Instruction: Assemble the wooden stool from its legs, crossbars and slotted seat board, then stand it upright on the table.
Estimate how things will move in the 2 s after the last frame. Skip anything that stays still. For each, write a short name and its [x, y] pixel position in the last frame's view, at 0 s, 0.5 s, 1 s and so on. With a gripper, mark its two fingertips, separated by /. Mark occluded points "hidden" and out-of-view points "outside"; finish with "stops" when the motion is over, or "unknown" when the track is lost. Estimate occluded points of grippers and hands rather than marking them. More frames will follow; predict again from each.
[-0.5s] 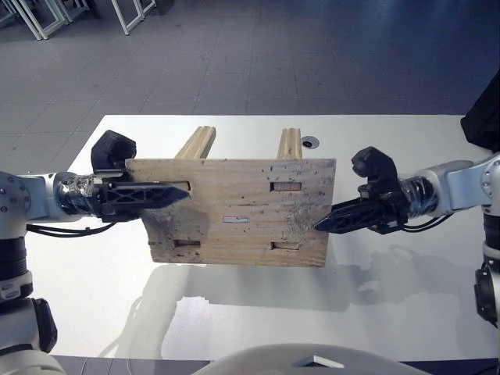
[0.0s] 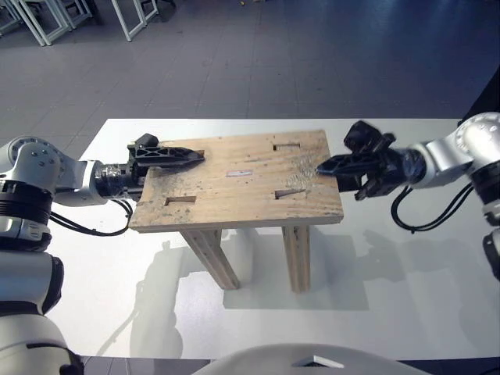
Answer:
left gripper: [205, 158]/[202, 170] [216, 159]/[212, 173] [180, 148]/[187, 183] [158, 147]/[178, 175] [145, 151]/[179, 154]
right gripper: [315, 170]/[311, 186] [305, 175]/[308, 186] [332, 160]/[318, 189] [351, 149]/[324, 173] [365, 142]/[327, 145]

